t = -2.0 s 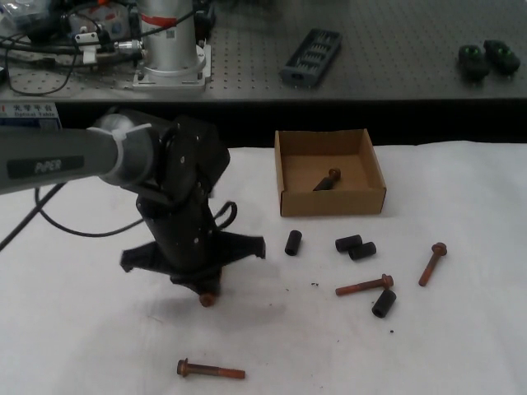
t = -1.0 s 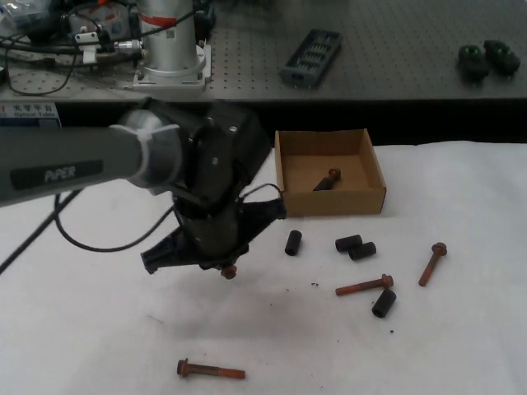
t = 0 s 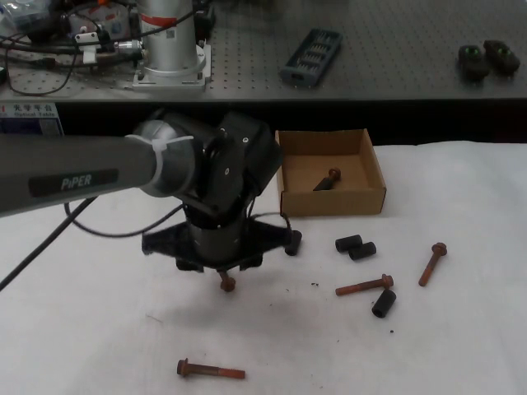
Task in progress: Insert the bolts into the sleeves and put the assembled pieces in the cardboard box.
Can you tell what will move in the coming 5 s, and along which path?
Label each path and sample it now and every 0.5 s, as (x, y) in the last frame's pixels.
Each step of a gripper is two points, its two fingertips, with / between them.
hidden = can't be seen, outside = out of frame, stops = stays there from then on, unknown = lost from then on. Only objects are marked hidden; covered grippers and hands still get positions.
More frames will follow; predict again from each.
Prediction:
rusty flange bolt: (222, 272) (222, 272) (222, 272) (222, 272) (222, 272) (222, 272) (221, 272) (218, 273) (208, 277) (199, 283) (201, 289)
robot's left gripper: (208, 271)/(238, 262) (183, 243)/(207, 265) (192, 233)/(187, 265) (236, 233)/(218, 259) (224, 244)/(205, 268) (240, 253)/(220, 276) (239, 265)/(220, 286) (234, 284)/(223, 295) (230, 287)/(223, 300) (216, 285)/(223, 296) (210, 292)/(225, 295)

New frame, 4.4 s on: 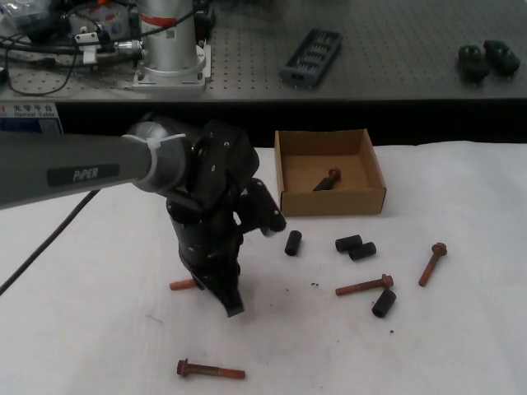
rusty flange bolt: (198, 282) (201, 287) (203, 293) (205, 298) (205, 298) (205, 298) (207, 298) (213, 268) (223, 254) (218, 258) (188, 280)
robot's left gripper: (218, 284)/(223, 296) (210, 291)/(224, 295) (210, 292)/(225, 294) (204, 294)/(240, 300) (194, 305)/(220, 317) (204, 286)/(228, 298) (212, 286)/(225, 293) (214, 265)/(227, 272) (234, 209)/(248, 215) (208, 242)/(222, 248) (158, 259)/(173, 262)

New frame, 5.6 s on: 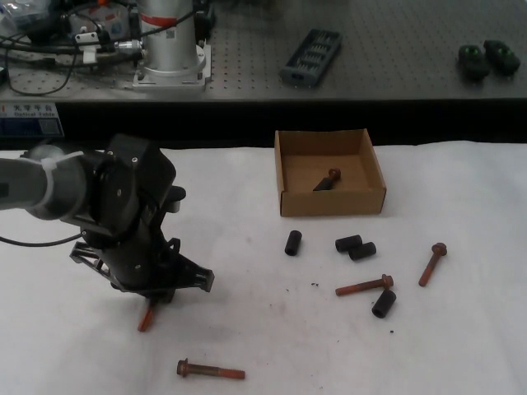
rusty flange bolt: (152, 307) (152, 307) (152, 307) (153, 307) (153, 307) (152, 309) (152, 309) (153, 309) (157, 310) (164, 301) (198, 223)
robot's left gripper: (155, 296)/(169, 299) (155, 295)/(169, 298) (147, 298)/(170, 303) (149, 297)/(166, 301) (154, 291)/(170, 294) (154, 293)/(167, 296) (146, 298)/(170, 303) (156, 298)/(173, 301) (165, 306)/(174, 308) (167, 303)/(174, 304) (204, 218)/(210, 220)

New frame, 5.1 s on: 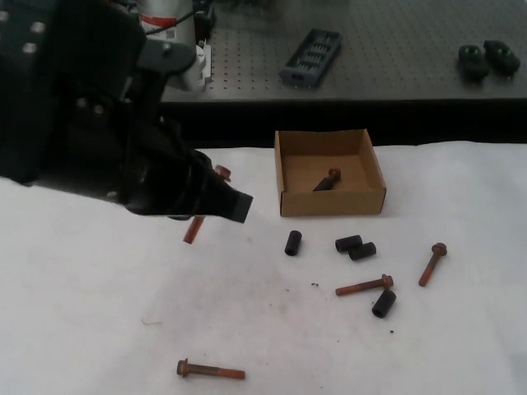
rusty flange bolt: (206, 204) (142, 228) (110, 297) (98, 308) (100, 312) (101, 314) (101, 316) (101, 317) (103, 304) (108, 269) (173, 197)
black cylindrical sleeve: (384, 304) (384, 304) (384, 304) (384, 304) (384, 304) (384, 304) (387, 303) (390, 303) (384, 288) (367, 252) (421, 250)
robot's left gripper: (210, 204)/(217, 206) (146, 201)/(155, 205) (107, 282)/(115, 287) (99, 292)/(107, 298) (102, 296)/(110, 302) (103, 297)/(111, 303) (103, 301)/(111, 308) (103, 301)/(111, 308) (103, 301)/(111, 308) (104, 292)/(112, 299) (165, 191)/(174, 195)
robot's right gripper: outside (448, 243)/(502, 230) (422, 240)/(466, 253) (404, 271)/(441, 290) (387, 256)/(419, 274) (373, 294)/(405, 310) (378, 297)/(403, 309) (385, 310)/(402, 317) (385, 313)/(395, 317) (368, 277)/(377, 280) (399, 237)/(408, 235)

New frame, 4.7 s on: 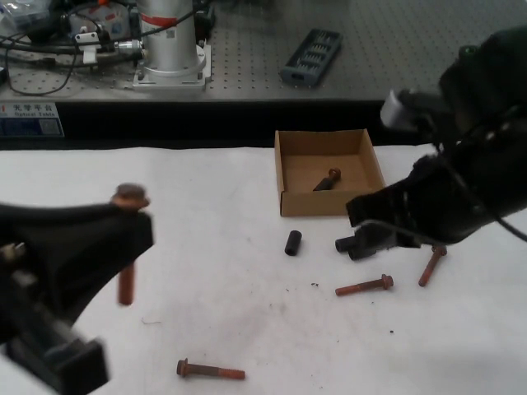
rusty flange bolt: (128, 244) (203, 166) (302, 204) (357, 247) (350, 273) (355, 281) (362, 278) (384, 295) (389, 301) (381, 300) (383, 302)
black cylindrical sleeve: (366, 232) (459, 263) (463, 298) (440, 320) (388, 324) (379, 324) (377, 326) (376, 334) (375, 339) stops
robot's left gripper: (108, 253)/(116, 259) (186, 166)/(195, 169) (285, 175)/(293, 180) (378, 232)/(384, 241) (349, 264)/(355, 273) (352, 272)/(357, 281) (362, 268)/(368, 276) (379, 281)/(384, 290) (388, 292)/(393, 301) (383, 292)/(388, 301) (383, 300)/(389, 309)
robot's right gripper: (368, 240)/(378, 241) (446, 259)/(455, 255) (463, 338)/(471, 328) (445, 319)/(453, 308) (383, 334)/(388, 322) (373, 335)/(377, 323) (371, 338)/(376, 326) (369, 344)/(373, 332) (367, 349)/(371, 338) (365, 355)/(369, 343) (365, 355)/(369, 343)

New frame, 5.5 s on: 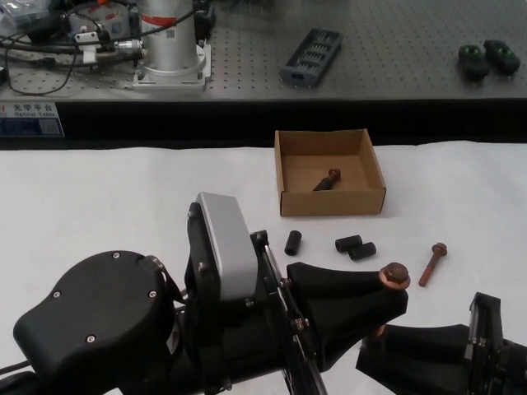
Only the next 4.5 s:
rusty flange bolt: (385, 304) (386, 301) (384, 303) (383, 305) (382, 307) (379, 314) (378, 317) (378, 323) (377, 333) (377, 333)
robot's left gripper: (385, 297)/(390, 306) (384, 293)/(389, 302) (378, 293)/(384, 301) (377, 298)/(383, 307) (375, 301)/(380, 310) (363, 297)/(378, 319) (356, 290)/(378, 320) (347, 271)/(384, 318) (356, 277)/(392, 326) (356, 242)/(391, 290)
robot's right gripper: (366, 351)/(370, 339) (369, 346)/(373, 334) (370, 341)/(375, 329) (371, 342)/(376, 330) (371, 343)/(376, 332) (372, 339)/(377, 328) (371, 341)/(376, 330) (372, 340)/(377, 328) (372, 337)/(377, 325) (373, 335)/(378, 323)

